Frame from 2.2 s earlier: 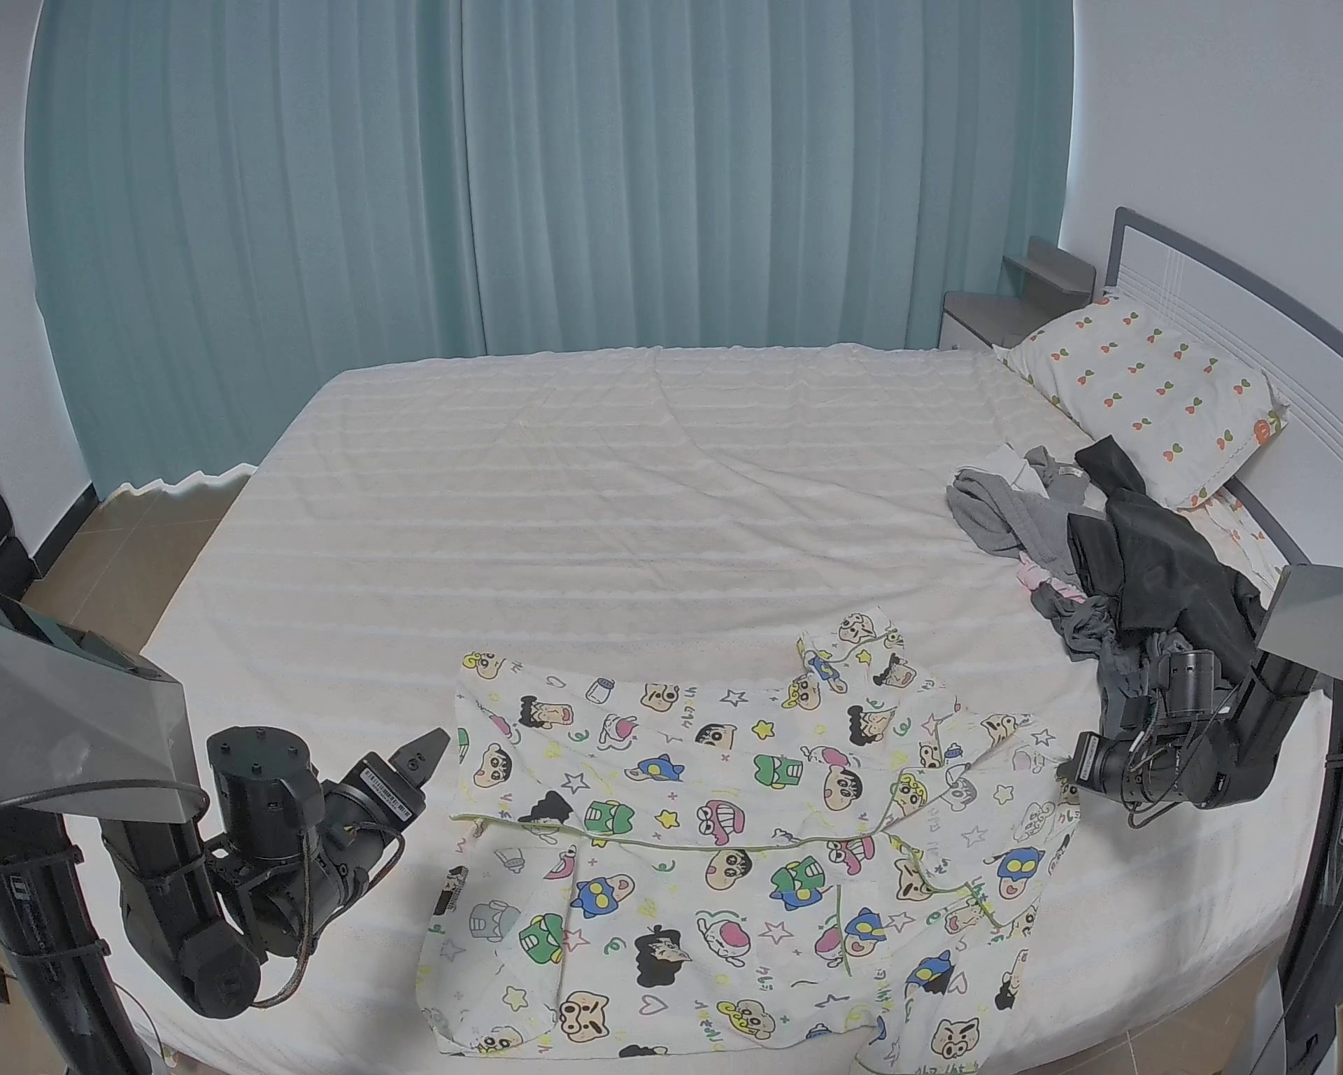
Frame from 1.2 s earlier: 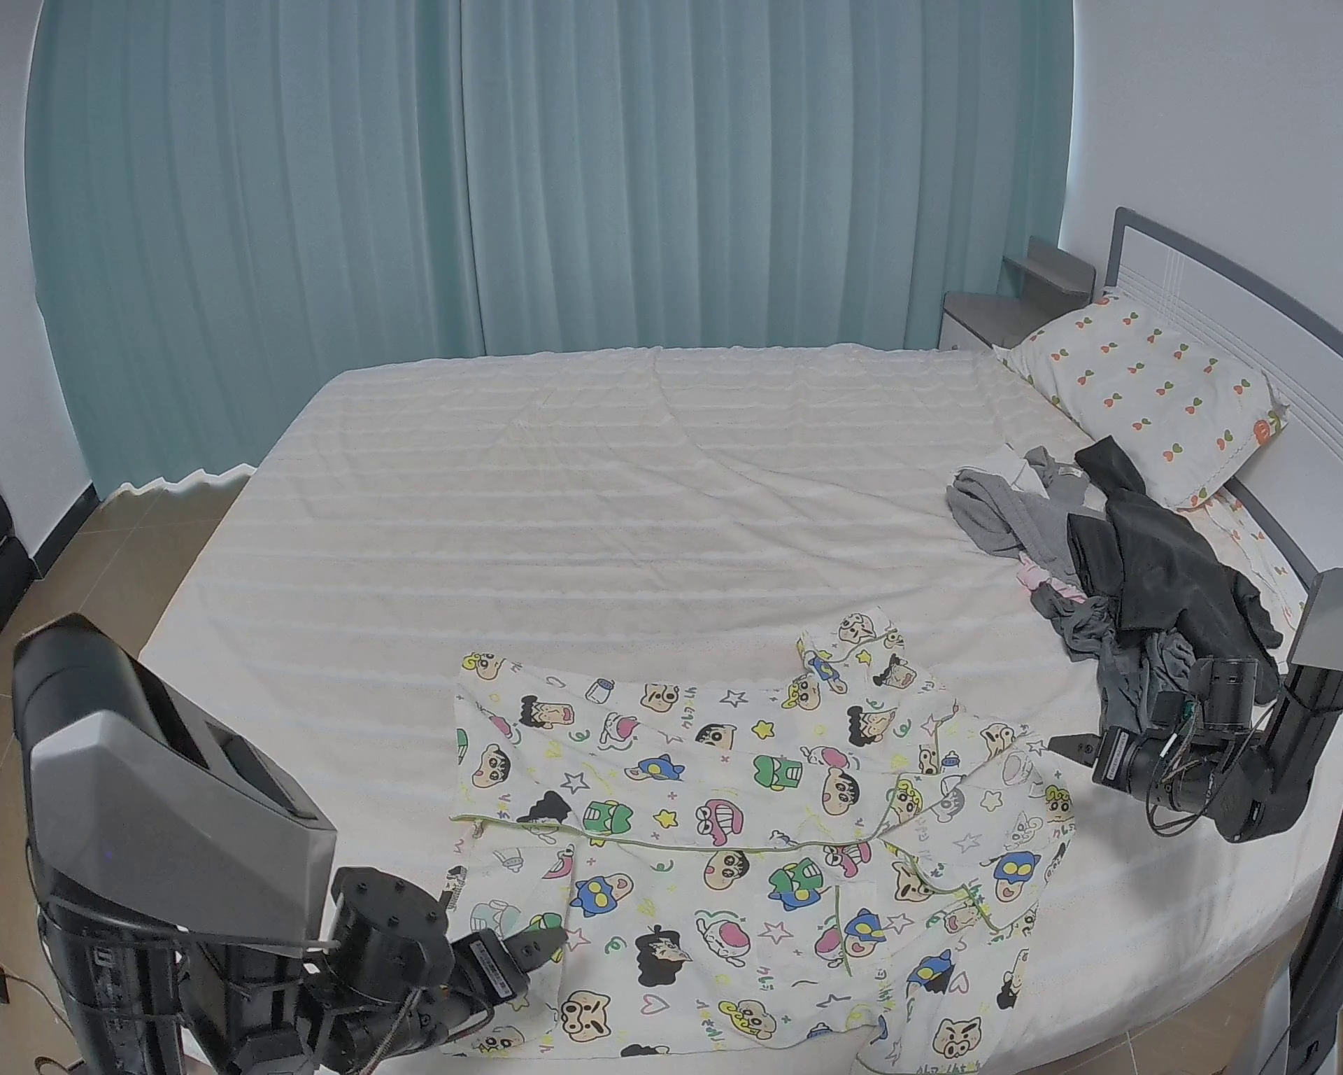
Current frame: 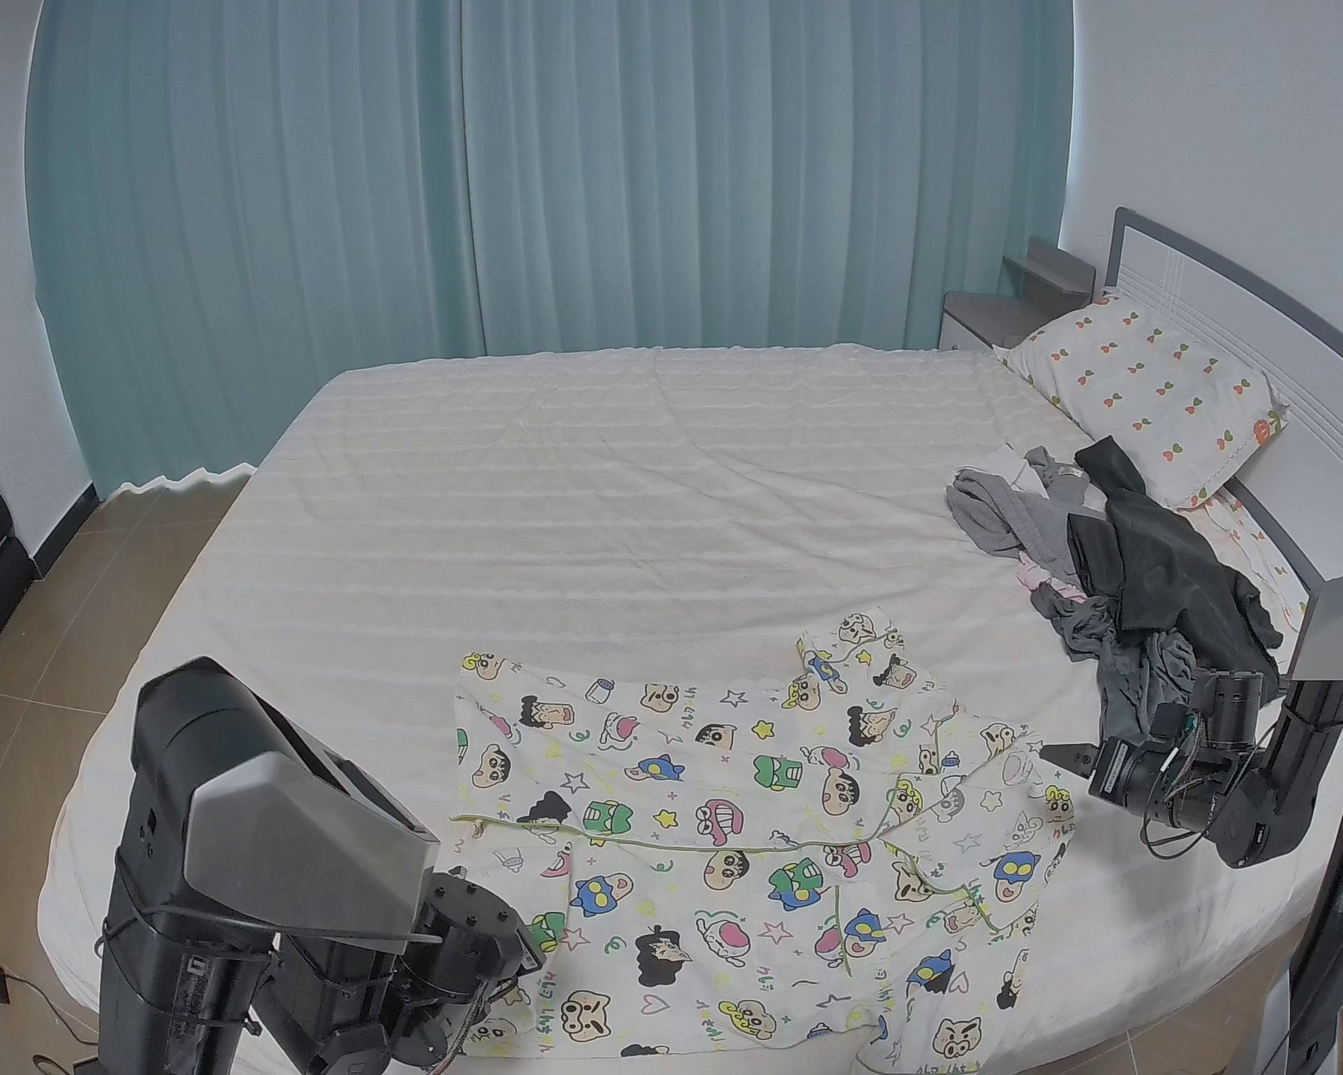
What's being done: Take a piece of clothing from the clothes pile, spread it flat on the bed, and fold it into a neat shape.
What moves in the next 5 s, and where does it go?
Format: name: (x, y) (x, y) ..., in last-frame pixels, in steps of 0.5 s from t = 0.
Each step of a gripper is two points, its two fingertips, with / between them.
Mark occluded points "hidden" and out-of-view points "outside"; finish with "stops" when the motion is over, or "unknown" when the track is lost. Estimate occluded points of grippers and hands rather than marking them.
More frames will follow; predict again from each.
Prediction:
white cartoon-print pajama shirt: (755, 863) (754, 863) (753, 863) (751, 863) (751, 863) (747, 815) (742, 784) (738, 756) (733, 708) (730, 687) (730, 687)
robot's left gripper: (489, 917)/(493, 915) (430, 863)/(434, 861) (418, 835)/(428, 829) (379, 862)/(448, 810) (364, 859)/(422, 795) (361, 851)/(417, 786) (359, 852)/(415, 787) (360, 857)/(415, 791) (363, 861)/(419, 796) (370, 868)/(426, 804) (370, 870)/(426, 806)
robot's right gripper: (1046, 752)/(1098, 778) (1044, 759)/(1095, 782) (1040, 770)/(1089, 794) (1023, 763)/(1063, 803) (999, 805)/(1040, 845) (997, 818)/(1039, 857) (994, 822)/(1039, 859) (960, 872)/(1016, 896) (943, 850)/(998, 873) (910, 802)/(965, 825) (902, 790)/(960, 810)

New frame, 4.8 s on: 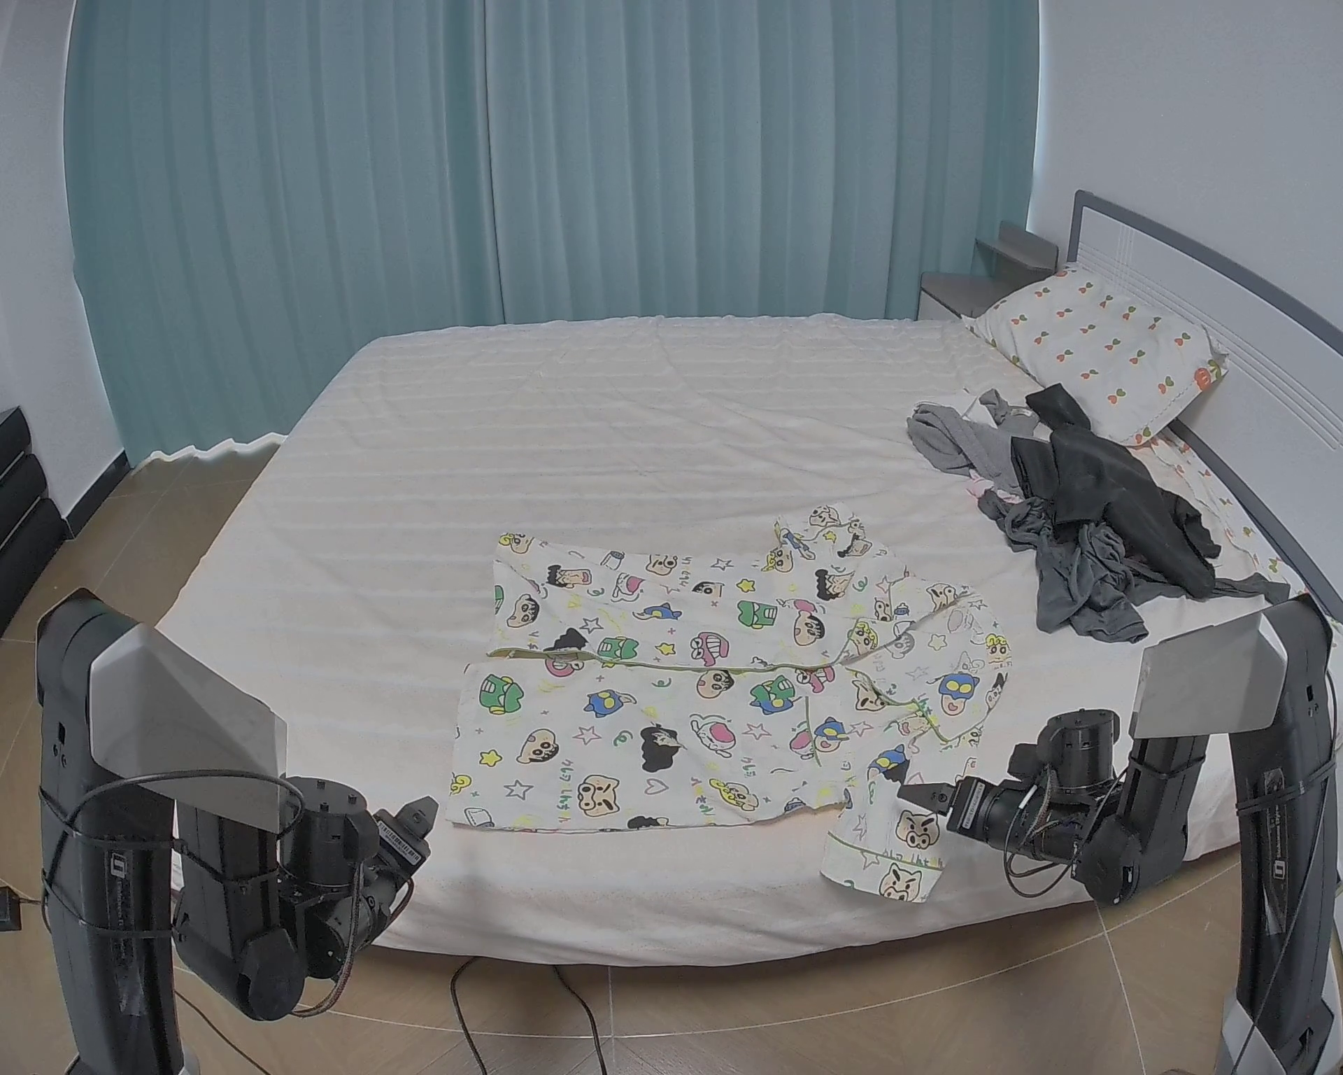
white cartoon-print pajama shirt: (730, 687) (730, 687) (730, 687) (739, 691) (741, 693) (741, 693) (741, 693) (741, 695) (741, 702) (746, 739) (750, 766)
robot's right gripper: (902, 788)/(959, 811) (910, 796)/(952, 809) (948, 810)/(950, 811) (988, 810)/(990, 810) (1000, 831)/(1002, 832) (986, 816)/(1026, 827) (979, 791)/(1037, 807) (979, 776)/(1036, 797) stops

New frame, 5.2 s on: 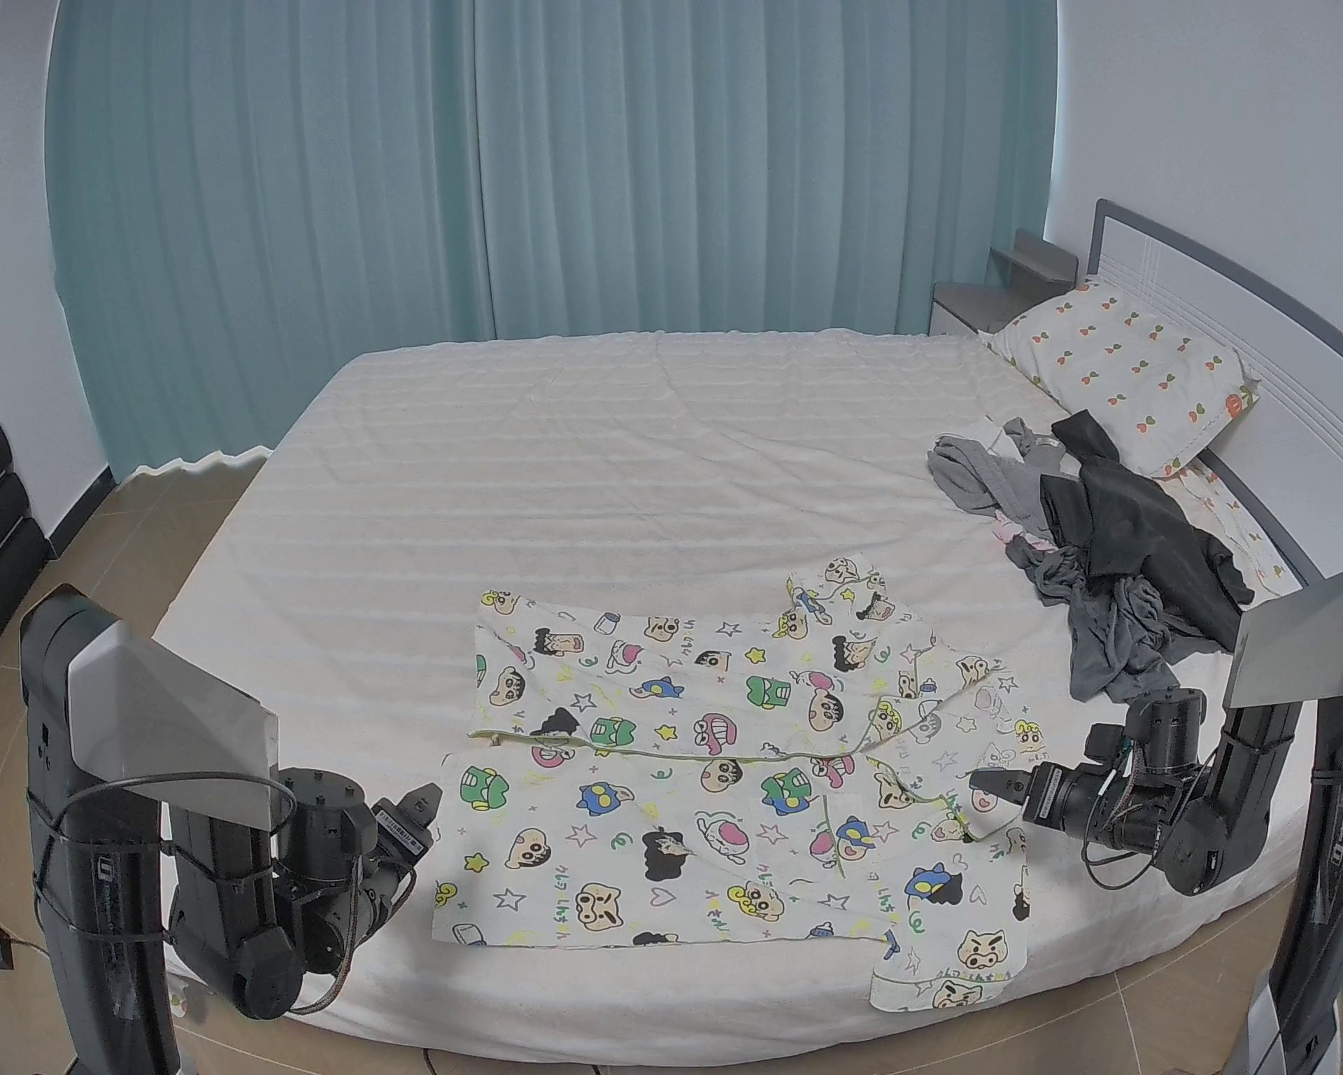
white cartoon-print pajama shirt: (751, 777) (753, 792) (753, 792) (755, 823) (759, 863) (760, 888) stops
robot's right gripper: (974, 777)/(1031, 796) (972, 764)/(1028, 783) (976, 731)/(1028, 758) (976, 735)/(1028, 762) (975, 737)/(1027, 764) (976, 699)/(1026, 732) (934, 625)/(985, 663) (891, 663)/(945, 696) (905, 683)/(908, 685) (919, 650)/(921, 652) (928, 627)/(930, 629)

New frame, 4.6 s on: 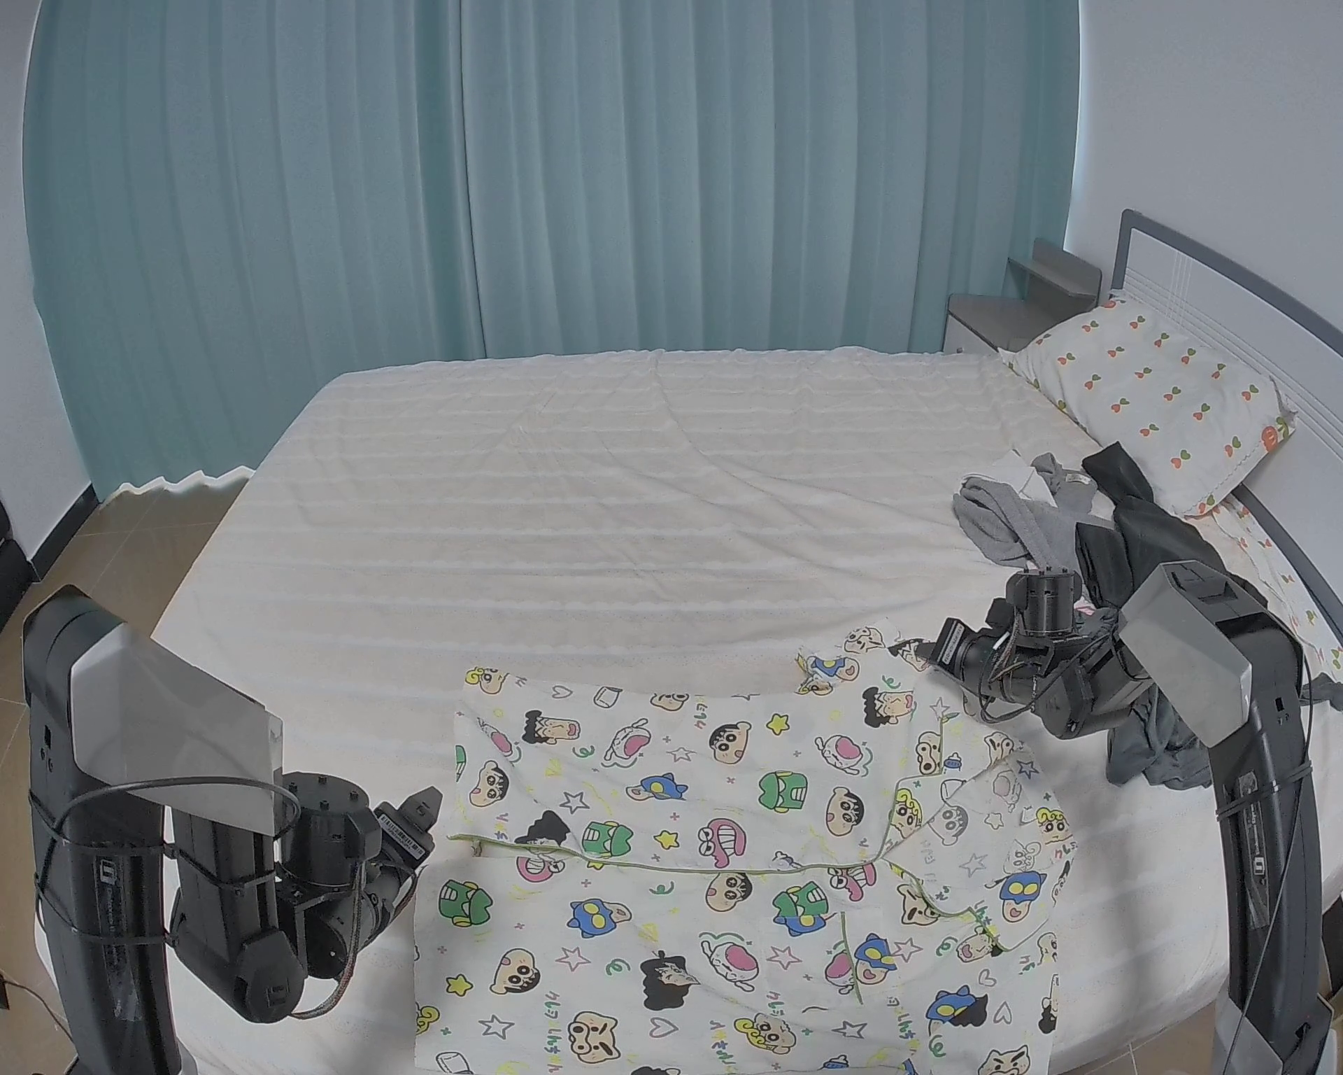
white cartoon-print pajama shirt: (760, 888) (760, 884) (760, 884) (759, 870) (756, 799) (753, 767) (751, 758) stops
robot's left gripper: (374, 861)/(431, 796) (374, 860)/(431, 796) (382, 868)/(441, 805) (387, 880)/(448, 819) (398, 914)/(466, 862) (410, 912)/(495, 894) (444, 891)/(528, 879) (480, 886)/(484, 885) (464, 878)/(467, 877) (456, 863)/(459, 862) (457, 861)/(461, 859)
robot's right gripper: (920, 647)/(922, 648) (928, 629)/(933, 632) (932, 614)/(981, 651) (972, 695)/(1025, 736) (998, 779)/(1049, 810) (996, 820)/(1050, 837) (984, 856)/(1038, 869) (973, 899)/(1031, 898) (963, 911)/(1024, 906) (955, 904)/(1016, 896) (938, 896)/(996, 886)

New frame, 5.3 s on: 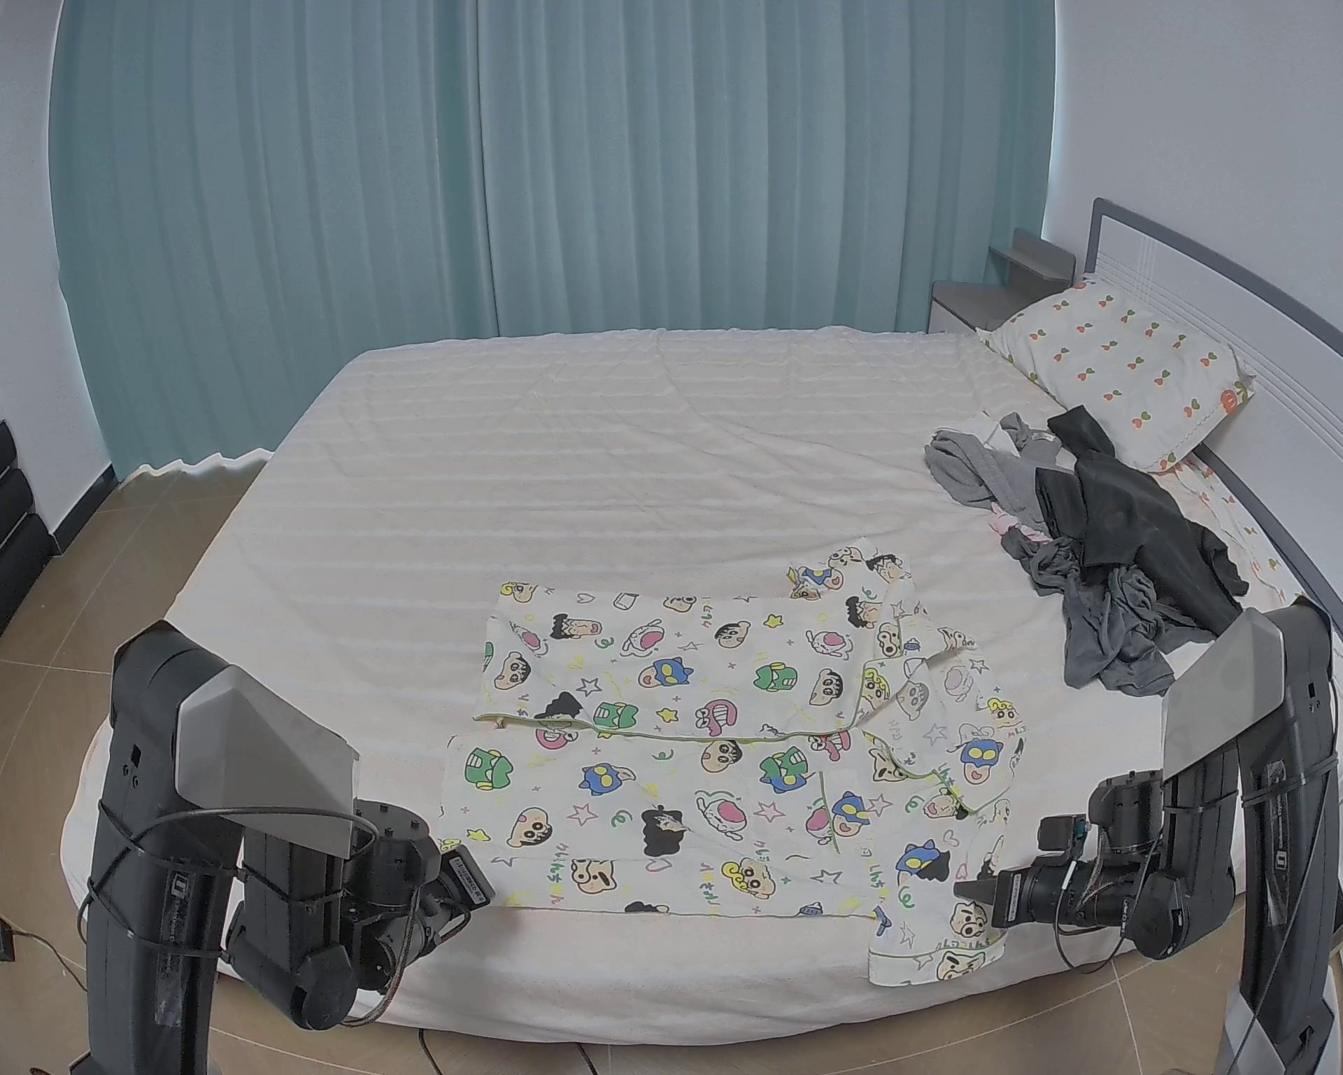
white cartoon-print pajama shirt: (747, 754) (749, 755) (751, 755) (755, 750) (767, 733) (767, 716) (760, 702) (753, 690) stops
robot's left gripper: (457, 862)/(461, 861) (453, 873)/(456, 872) (445, 868)/(448, 866) (456, 814)/(460, 812) (467, 769)/(471, 768) (462, 727)/(466, 725) (484, 698)/(488, 696) (490, 679)/(493, 676) (480, 679)/(483, 676) (436, 698)/(495, 638) (424, 748)/(482, 681)
robot's right gripper: (959, 886)/(964, 885) (987, 880)/(989, 880) (999, 874)/(1000, 874) (1002, 834)/(1004, 834) (1005, 777)/(1006, 777) (1008, 728)/(1009, 729) (1005, 692)/(1006, 693) (999, 664)/(1000, 665) (987, 653)/(988, 654) (982, 639)/(1019, 667) (1014, 667)/(1050, 709)

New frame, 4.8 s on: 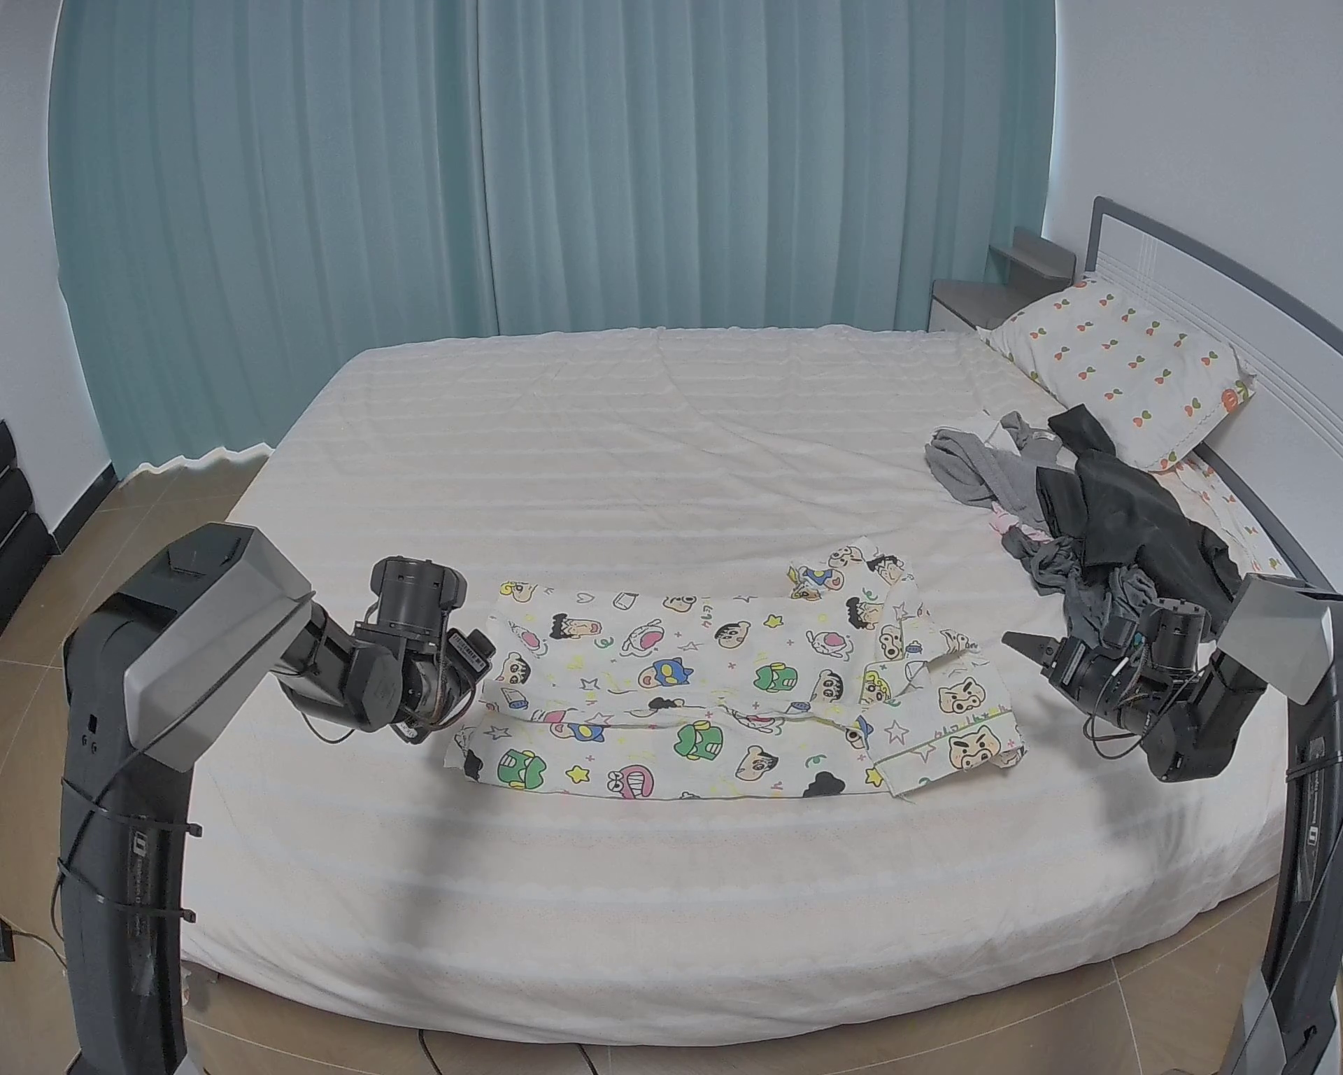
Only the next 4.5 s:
white cartoon-print pajama shirt: (749, 687) (749, 687) (749, 687) (749, 687) (750, 690) (752, 706) (756, 738) (760, 773) stops
robot's left gripper: (424, 723)/(483, 661) (417, 787)/(466, 711) (408, 800)/(444, 714) (410, 805)/(447, 719) (420, 809)/(458, 724) (430, 809)/(464, 720) (435, 812)/(470, 725) (464, 820)/(512, 743) (488, 809)/(553, 743) (492, 812)/(564, 757)
robot's right gripper: (1010, 641)/(1047, 675) (1001, 671)/(1038, 720) (906, 652)/(950, 698) (914, 667)/(958, 714) (941, 633)/(979, 683) (947, 620)/(984, 671) (941, 620)/(979, 671) stops

